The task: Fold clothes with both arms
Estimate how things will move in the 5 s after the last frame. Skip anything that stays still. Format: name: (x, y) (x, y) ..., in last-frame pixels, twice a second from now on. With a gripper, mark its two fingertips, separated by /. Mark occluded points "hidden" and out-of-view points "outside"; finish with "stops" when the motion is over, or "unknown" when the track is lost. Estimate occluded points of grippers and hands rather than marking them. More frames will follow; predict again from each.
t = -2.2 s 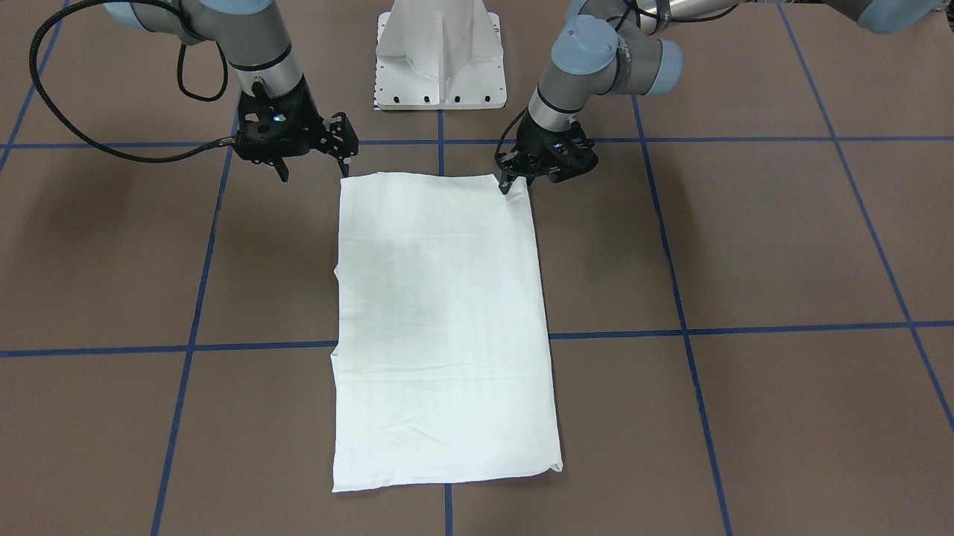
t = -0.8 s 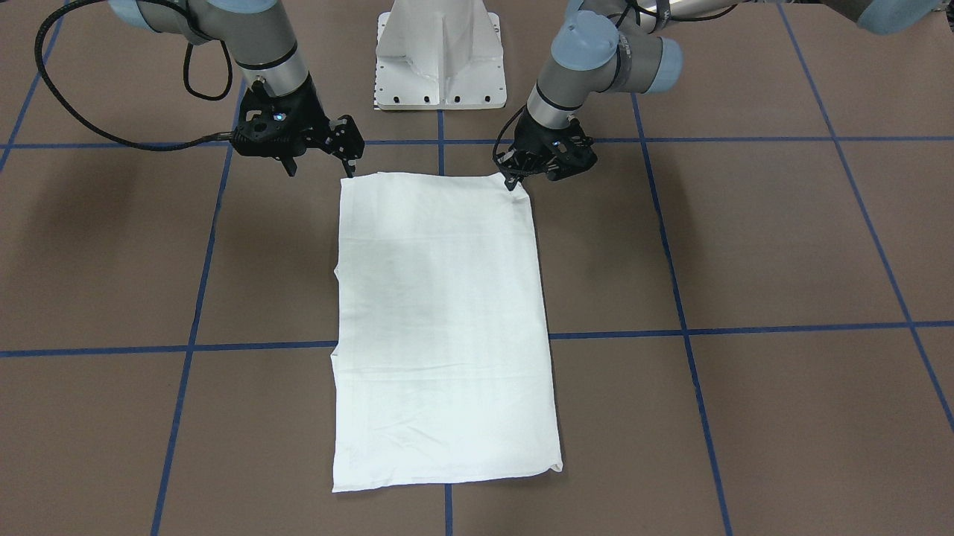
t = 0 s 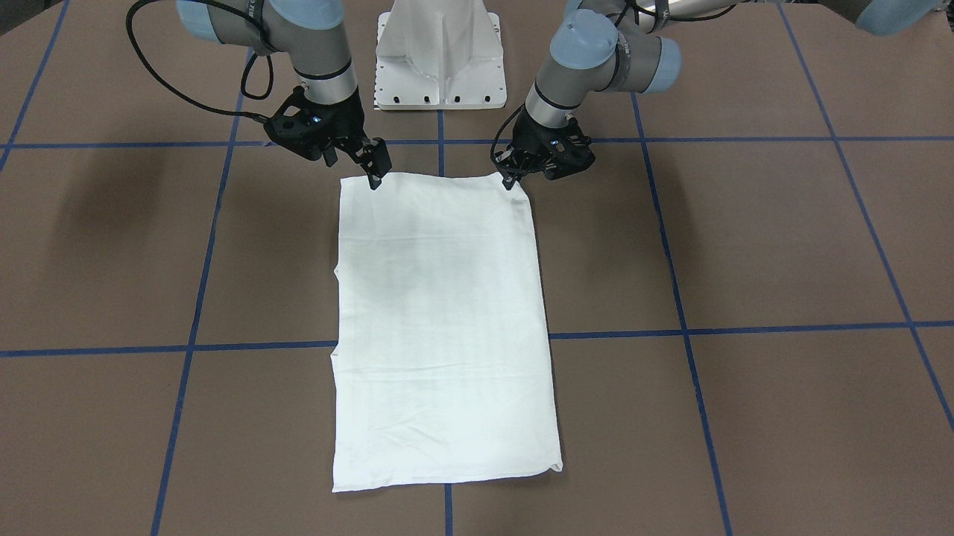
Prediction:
white cloth: (443, 328) (443, 328) (443, 328) (443, 328) (443, 328) (443, 328) (442, 327) (439, 324) (437, 320) (434, 314) (432, 244)
robot's left gripper: (509, 187)/(507, 188) (509, 188)/(507, 188) (509, 188)/(507, 188) (509, 188)/(507, 188) (509, 188)/(507, 189) (510, 188)/(507, 189) (509, 188)/(507, 188) (509, 188)/(507, 188) (507, 186)/(504, 187) (497, 167)/(495, 167) (486, 106)/(483, 107)
robot's right gripper: (374, 187)/(334, 167) (384, 193)/(344, 170) (389, 195)/(350, 172) (383, 194)/(345, 171) (386, 198)/(349, 176) (387, 199)/(352, 179) (382, 197)/(359, 183) (374, 190)/(370, 188) (375, 188)/(373, 188) (371, 177)/(370, 176) (371, 119)/(369, 119)

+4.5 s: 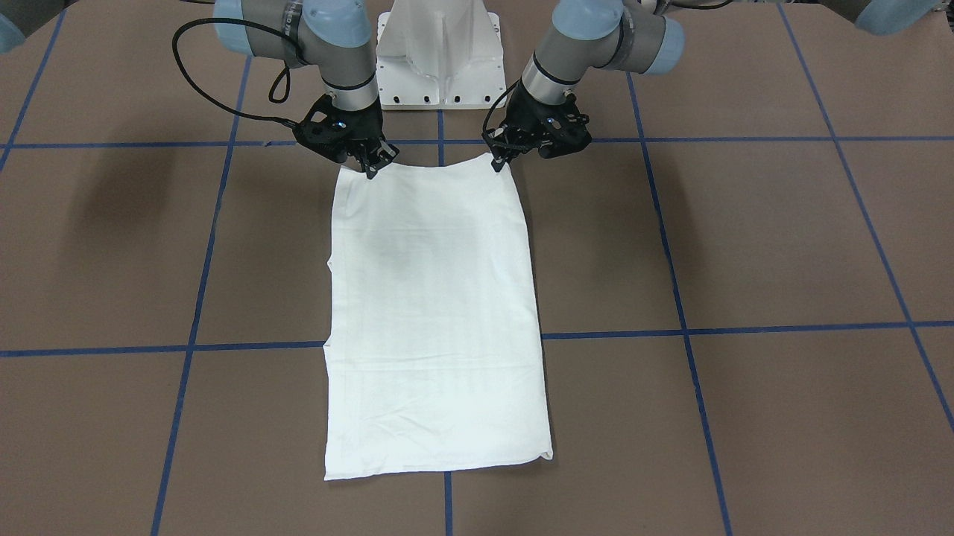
white cloth: (434, 317) (432, 247) (432, 218) (434, 227) (434, 248) (434, 269) (434, 276) (434, 282) stops
robot's left gripper: (498, 168)/(495, 169) (486, 109)/(484, 110) (488, 71)/(486, 71) (497, 120)/(495, 120) (509, 160)/(507, 161) (508, 213)/(506, 214) (515, 251)/(513, 253) (517, 276)/(515, 278) (518, 277)/(508, 283) (547, 275)/(513, 297) (602, 285)/(563, 304)
robot's right gripper: (371, 178)/(370, 178) (371, 122)/(369, 121) (372, 91)/(370, 91) (361, 139)/(359, 138) (358, 176)/(356, 176) (355, 219)/(354, 218) (367, 273)/(366, 272) (364, 288)/(362, 287) (369, 292)/(358, 285) (386, 292)/(345, 269) (412, 267)/(364, 251)

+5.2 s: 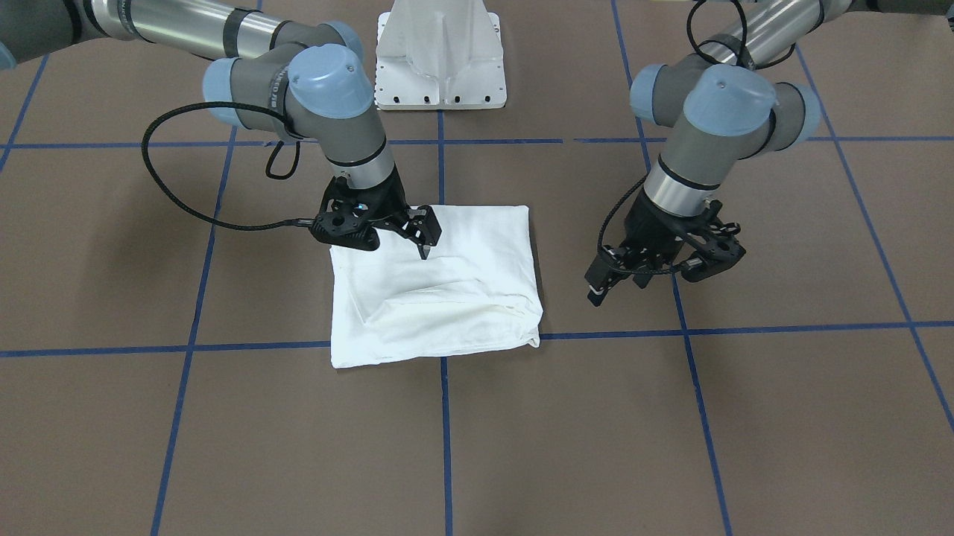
robot's left gripper: (637, 287)/(594, 302) (700, 297)/(654, 310) (710, 299)/(664, 313) (710, 298)/(664, 311) (716, 297)/(669, 309) (822, 305)/(765, 304) outside/(938, 288) outside outside outside outside
robot's right gripper: (422, 258)/(371, 248) (461, 263)/(408, 263) (469, 296)/(417, 298) (462, 344)/(407, 348) (455, 368)/(395, 375) (259, 404)/(179, 417) outside outside outside outside outside

